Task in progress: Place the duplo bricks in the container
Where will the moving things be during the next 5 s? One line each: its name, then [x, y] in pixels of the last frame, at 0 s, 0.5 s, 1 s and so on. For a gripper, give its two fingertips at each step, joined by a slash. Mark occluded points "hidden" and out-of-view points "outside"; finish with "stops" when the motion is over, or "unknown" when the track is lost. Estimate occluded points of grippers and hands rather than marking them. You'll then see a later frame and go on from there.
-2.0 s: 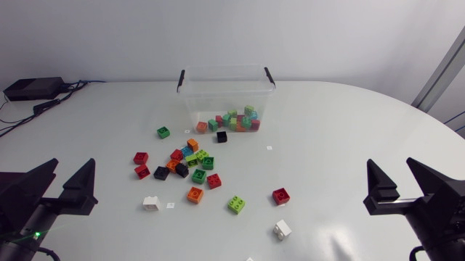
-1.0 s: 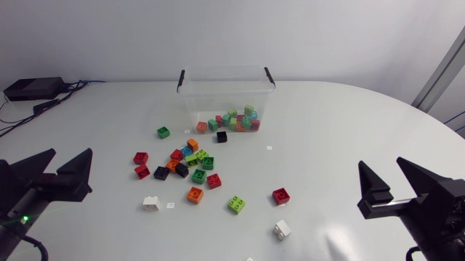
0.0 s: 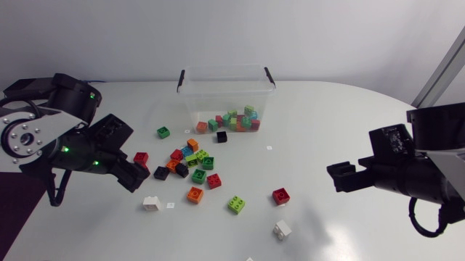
white duplo brick: [151, 204] [151, 204] [153, 205] [154, 205] [151, 197] [164, 154] [183, 98] [195, 75] [202, 83] [206, 105] [209, 119]
red duplo brick: [280, 196] [280, 196] [280, 196] [280, 196] [280, 197] [280, 188] [280, 176] [277, 140] [269, 112] [260, 95] [252, 83]
robot's left gripper: [127, 161]/[150, 179] [141, 190]/[143, 220] [149, 196]/[147, 218] [156, 211]/[155, 220] [151, 210]/[149, 218] [163, 153]/[163, 160] [182, 96]/[186, 100] [196, 75]/[201, 77] [186, 63]/[206, 71] [143, 63]/[167, 75] [129, 98]/[150, 111]
robot's right gripper: [324, 173]/[357, 165] [307, 194]/[332, 179] [290, 195]/[314, 180] [278, 203]/[300, 188] [272, 204]/[291, 191] [275, 201]/[285, 194] [277, 187]/[285, 182] [272, 146]/[281, 142] [260, 111]/[269, 107] [250, 91]/[259, 88] [245, 83]/[254, 80]

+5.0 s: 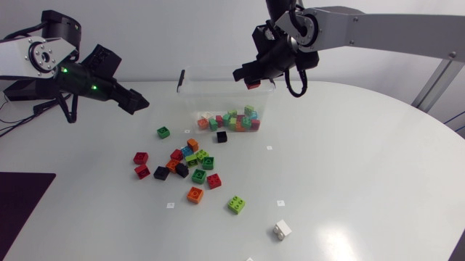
red duplo brick: [252, 83] hidden hidden [232, 116] stops
red duplo brick: [141, 158] [141, 158] [141, 158] [141, 158] [141, 158] [141, 158] [141, 158] [143, 158] [146, 140] [152, 115] [171, 94]
robot's left gripper: [130, 95]/[151, 108] [128, 116]/[147, 131] [127, 124]/[145, 140] [126, 131]/[141, 150] [129, 143]/[147, 155] [129, 151]/[153, 156] [135, 158]/[155, 161] [142, 158]/[150, 160] [136, 143]/[145, 144] [149, 115]/[158, 116] [169, 92]/[179, 94]
robot's right gripper: [245, 84]/[254, 82] [241, 70]/[250, 68] [236, 71]/[249, 68] [231, 70]/[258, 63] [238, 88]/[268, 79] [247, 110]/[278, 97] [266, 162]/[293, 140] [281, 212]/[302, 184] [277, 235]/[295, 208] [274, 240]/[290, 217] [276, 238]/[286, 224]

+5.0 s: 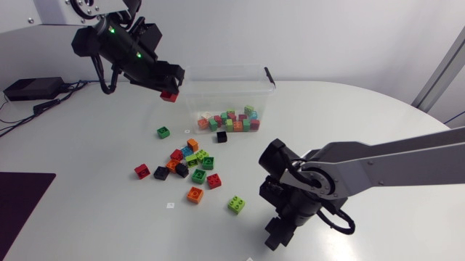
red duplo brick: [169, 95] [191, 82] [201, 72] [203, 99] [208, 109] stops
white duplo brick: hidden hidden [283, 181] [273, 156] [264, 121] [256, 97] [252, 88] hidden hidden [236, 118] [237, 121]
robot's left gripper: [167, 94]/[177, 96] [190, 81]/[200, 83] [202, 73]/[211, 75] [189, 66]/[209, 68] [152, 65]/[176, 68] [148, 90]/[167, 99] [155, 113]/[170, 125] [157, 119]/[170, 132] [156, 122]/[167, 136] [160, 127]/[168, 139] [164, 136]/[168, 141]
robot's right gripper: [276, 239]/[286, 224] [285, 234]/[291, 226] [283, 194]/[290, 188] [272, 166]/[279, 160] [261, 122]/[268, 118] [250, 95]/[258, 92] [245, 89]/[252, 87] [241, 81]/[249, 79] [237, 74]/[245, 72] [230, 77]/[252, 72] [231, 79]/[260, 71]

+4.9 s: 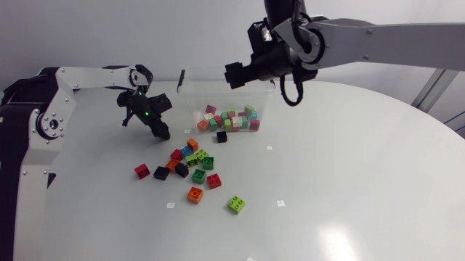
green duplo brick: hidden [154, 138] [155, 109] [180, 75] [198, 68] [210, 84] [220, 107] [222, 111] stops
lime green duplo brick: [236, 204] [236, 204] [236, 204] [236, 204] [236, 204] hidden hidden [247, 141] [250, 116] [252, 90] [252, 79]
robot's left gripper: [165, 135]/[169, 141] [154, 140]/[157, 145] [154, 111]/[158, 118] [178, 77]/[184, 84] [197, 67]/[204, 72] [206, 73]/[213, 77] [194, 66]/[214, 77] [144, 94]/[162, 111] [129, 143]/[142, 164] [133, 158]/[144, 178] [140, 170]/[147, 185]
robot's right gripper: [229, 82]/[257, 74] [237, 109]/[268, 94] [240, 170]/[264, 146] [237, 208]/[255, 183] [231, 217]/[247, 193] [232, 214]/[242, 199] [235, 204]/[241, 195] [242, 166]/[249, 159] [247, 122]/[257, 117] [249, 89]/[259, 86] [246, 82]/[256, 79]

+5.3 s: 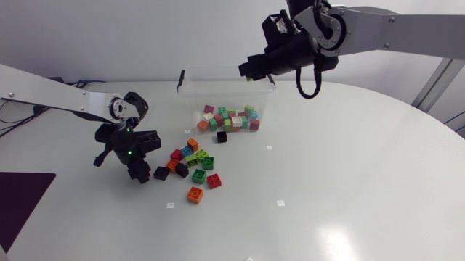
lime green duplo brick: [251, 75] [246, 78] hidden [256, 112] [256, 116] stops
red duplo brick: [144, 174] [139, 177] [139, 159] [163, 105] [195, 74] [215, 70] [216, 82] [200, 116] stops
robot's left gripper: [141, 175]/[145, 182] [138, 179]/[140, 184] [133, 161]/[136, 167] [160, 104]/[164, 109] [194, 71]/[199, 74] [214, 71]/[219, 74] [218, 70]/[225, 73] [198, 83]/[219, 91] [201, 81]/[227, 87] [186, 95]/[214, 103] [165, 105]/[193, 119]
robot's right gripper: [246, 77]/[255, 75] [241, 80]/[249, 78] [237, 82]/[249, 80] [236, 75]/[261, 69] [244, 119]/[271, 108] [258, 177]/[283, 157] [255, 232]/[274, 201] outside/[266, 229] outside/[264, 249] outside/[264, 254] outside/[259, 257]

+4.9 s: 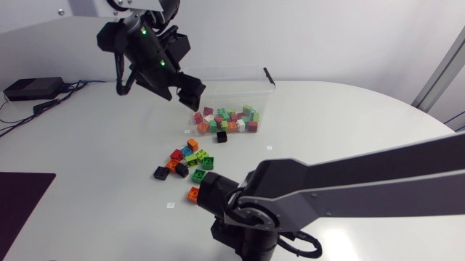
white duplo brick: hidden hidden hidden [264, 185] [273, 166] [284, 143] [286, 142] [288, 134] [275, 108] [261, 95] hidden
robot's left gripper: [170, 101]/[198, 113] [166, 100]/[194, 120] [160, 156]/[175, 191] [178, 221]/outside [194, 245]/outside [198, 252]/outside outside outside outside outside outside
robot's right gripper: outside/[259, 256] outside/[260, 256] [257, 235]/[265, 224] [266, 204]/[275, 194] [273, 183]/[283, 175] [285, 156]/[294, 150] [286, 155]/[296, 149] [289, 154]/[299, 149] [273, 115]/[282, 112] [256, 96]/[266, 94] [251, 82]/[259, 81]

